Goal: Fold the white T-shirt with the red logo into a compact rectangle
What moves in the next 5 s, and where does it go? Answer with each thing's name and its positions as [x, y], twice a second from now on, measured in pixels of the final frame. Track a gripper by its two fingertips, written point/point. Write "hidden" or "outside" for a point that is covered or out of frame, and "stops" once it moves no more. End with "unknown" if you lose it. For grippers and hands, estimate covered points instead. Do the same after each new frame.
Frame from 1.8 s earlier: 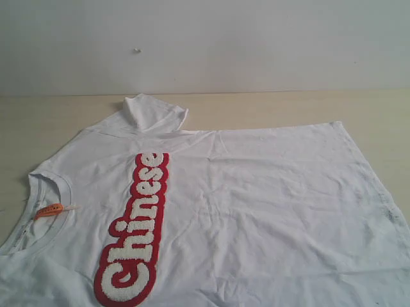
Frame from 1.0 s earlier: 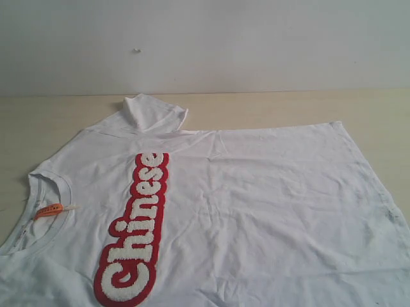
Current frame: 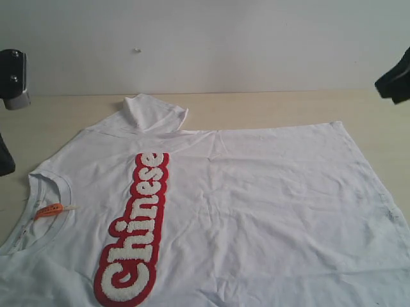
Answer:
robot's left gripper: [8, 172]/[8, 172] [16, 162]/[1, 212] [25, 163]/[6, 222] [38, 195]/[11, 250] [38, 191]/[15, 243] [43, 201]/[16, 250] [43, 200]/[18, 245] [45, 199]/[22, 244] stops
robot's right gripper: [383, 89]/[385, 89] [371, 162]/[385, 136] [368, 167]/[381, 141] [360, 175]/[367, 145] [357, 199]/[356, 169] [360, 216]/[356, 187] [373, 212]/[365, 182] [392, 216]/[378, 184] [391, 217]/[376, 180] [378, 208]/[367, 171] [396, 208]/[378, 170]

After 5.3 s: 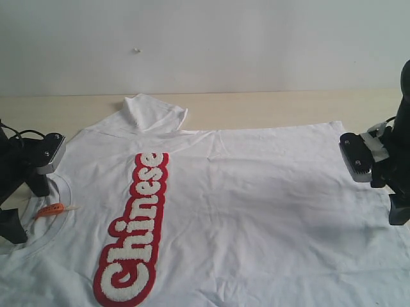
robot's left gripper: [46, 198]/[24, 243] [46, 198]/[24, 243] [46, 198]/[24, 243] [46, 197]/[25, 243] [46, 197]/[25, 243] [46, 198]/[24, 244] [46, 199]/[24, 245] [40, 205]/[12, 250] [40, 205]/[12, 250] [39, 199]/[17, 244] [39, 200]/[22, 245]
robot's right gripper: [392, 226]/[373, 190] [397, 232]/[375, 185] [400, 234]/[379, 187] [388, 220]/[368, 172] [391, 229]/[369, 182] stops

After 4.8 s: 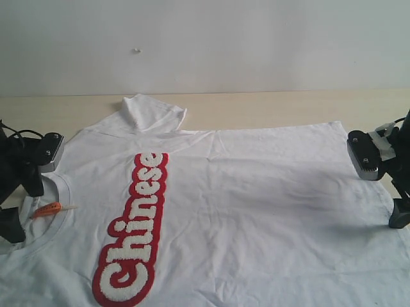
white T-shirt with red logo: [206, 219] [205, 218] [203, 217] [200, 217] [198, 217] [197, 217] [199, 215] [200, 215] [193, 202] [183, 133] [176, 90]
robot's left gripper: [38, 199]/[20, 243] [37, 199]/[18, 247] [32, 208]/[21, 238] [27, 219]/[25, 223] [26, 219]/[25, 223] [26, 219]/[25, 223] [26, 219]/[25, 222] [27, 219]/[26, 222] [22, 200]/[22, 203] outside outside
robot's right gripper: [391, 231]/[368, 184] [391, 231]/[368, 184] [391, 231]/[368, 184] [380, 230]/[362, 184] [370, 229]/[357, 183] [363, 225]/[357, 181] [377, 206]/[377, 204] [379, 206]/[378, 205] [384, 174]/[384, 172] [408, 101]/[409, 99] outside

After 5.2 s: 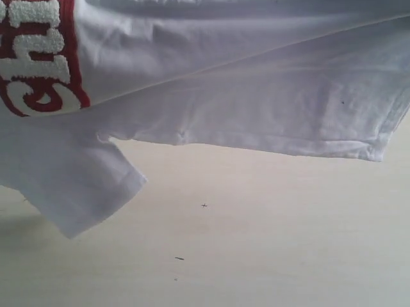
white T-shirt with red logo: [173, 83] [183, 118] [173, 141] [176, 112] [167, 138] [157, 164] [152, 170] [148, 164] [145, 158] [141, 161] [127, 177]
robot's left gripper: outside outside outside outside outside outside [42, 82]/[44, 86] outside/[29, 76] [23, 88]/[53, 99] [52, 202]/[70, 218] [24, 243]/[40, 263]
robot's right gripper: outside outside [408, 85]/[408, 83] outside outside [378, 118]/[379, 116] [343, 112]/[344, 111] [342, 91]/[360, 81] [285, 133]/[285, 133] [306, 140]/[306, 140] [302, 142]/[303, 142]

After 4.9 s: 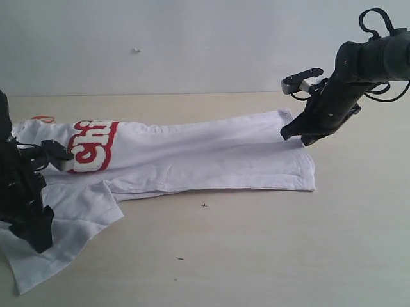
white T-shirt with red logo: [128, 176] [122, 183] [122, 183] [133, 178] [137, 177] [138, 173] [138, 171] [138, 171] [138, 171] [140, 169] [150, 159]
robot's left gripper: [31, 234]/[48, 253] [37, 143]/[63, 157] [50, 172]/[50, 172] [15, 176]/[16, 176] [66, 124]/[66, 124] [106, 143]/[107, 143] [97, 137]/[97, 137] [90, 145]/[112, 155] [103, 211]/[123, 237] [96, 218]/[115, 243] [91, 151]/[91, 155]
robot's right gripper: [303, 142]/[303, 142] [268, 117]/[269, 117] [274, 145]/[274, 145] [293, 144]/[293, 144] [295, 144]/[295, 144] stops

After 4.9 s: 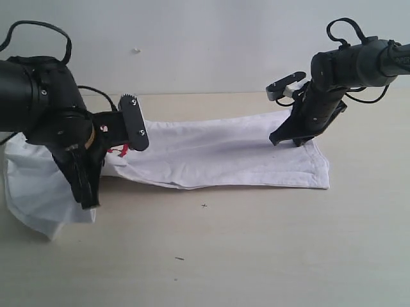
white T-shirt with red logo: [147, 160] [160, 153] [153, 156] [151, 158] stops
robot's left gripper: [92, 171]/[93, 175] [126, 127]/[124, 131] [118, 87]/[112, 116] [71, 76]/[84, 96] [110, 99]/[124, 121] [79, 142]/[88, 156] [68, 149]/[87, 166] [85, 116]/[98, 126] [92, 146]/[116, 152] [81, 123]/[84, 124] [77, 96]/[95, 108]

